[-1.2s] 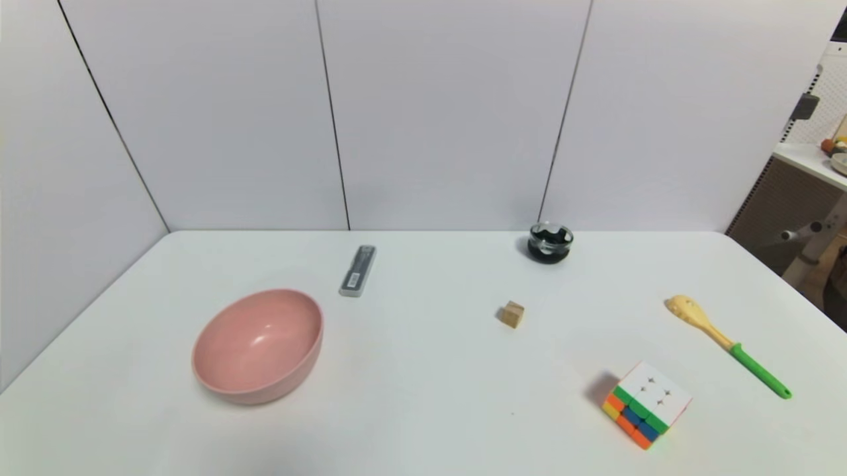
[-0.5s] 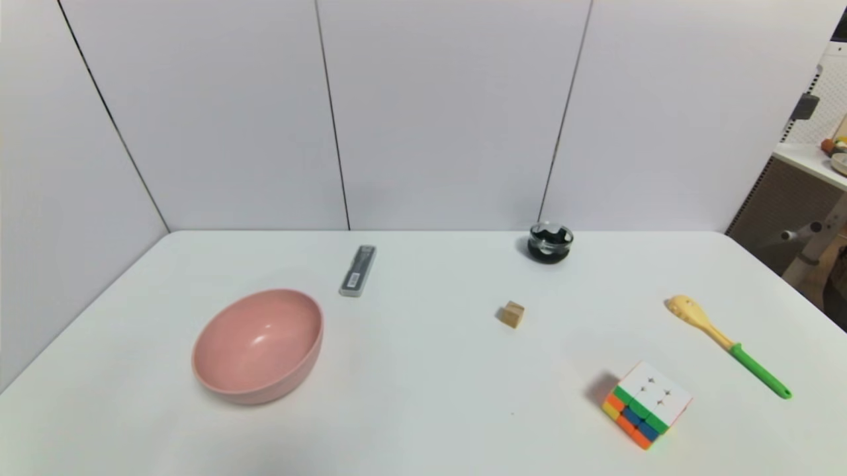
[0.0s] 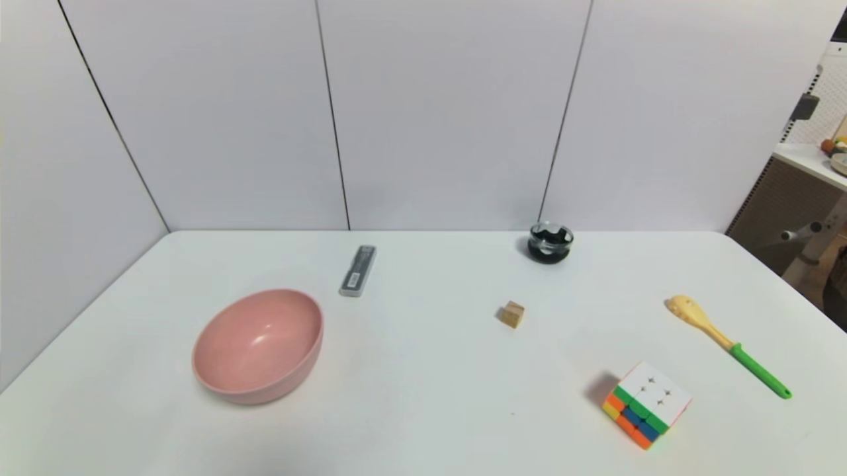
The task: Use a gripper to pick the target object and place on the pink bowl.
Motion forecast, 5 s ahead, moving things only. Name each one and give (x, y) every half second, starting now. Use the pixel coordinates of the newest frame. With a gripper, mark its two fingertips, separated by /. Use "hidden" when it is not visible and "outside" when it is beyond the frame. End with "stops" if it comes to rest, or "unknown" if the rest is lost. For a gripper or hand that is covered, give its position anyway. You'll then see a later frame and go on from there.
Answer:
robot's left gripper: outside outside/(55, 392) (285, 149)/(335, 222) (466, 234)/(506, 305) (491, 263)/(540, 317) (493, 276)/(548, 316) (485, 287)/(538, 324) (485, 288)/(538, 324) (493, 294)/(530, 320) (512, 298)/(522, 305) (510, 296)/(520, 303)

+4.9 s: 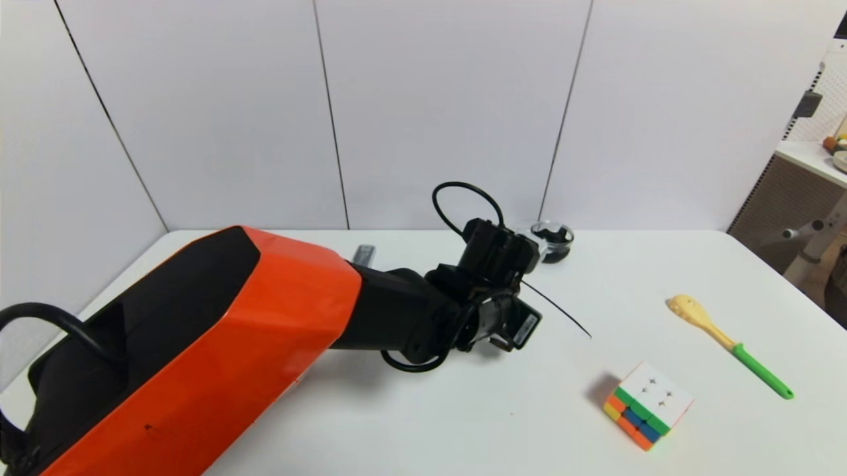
small wooden block: hidden hidden hidden (237, 305) (245, 317) (261, 350) (265, 364) stops
robot's left gripper: (511, 298)/(521, 305) (490, 267)/(500, 274) (354, 229)/(364, 236) (238, 295)/(251, 302) (239, 314)/(251, 321) (261, 308)/(284, 322) (243, 297)/(290, 325) (118, 345)/(194, 379) (15, 456)/outside outside outside

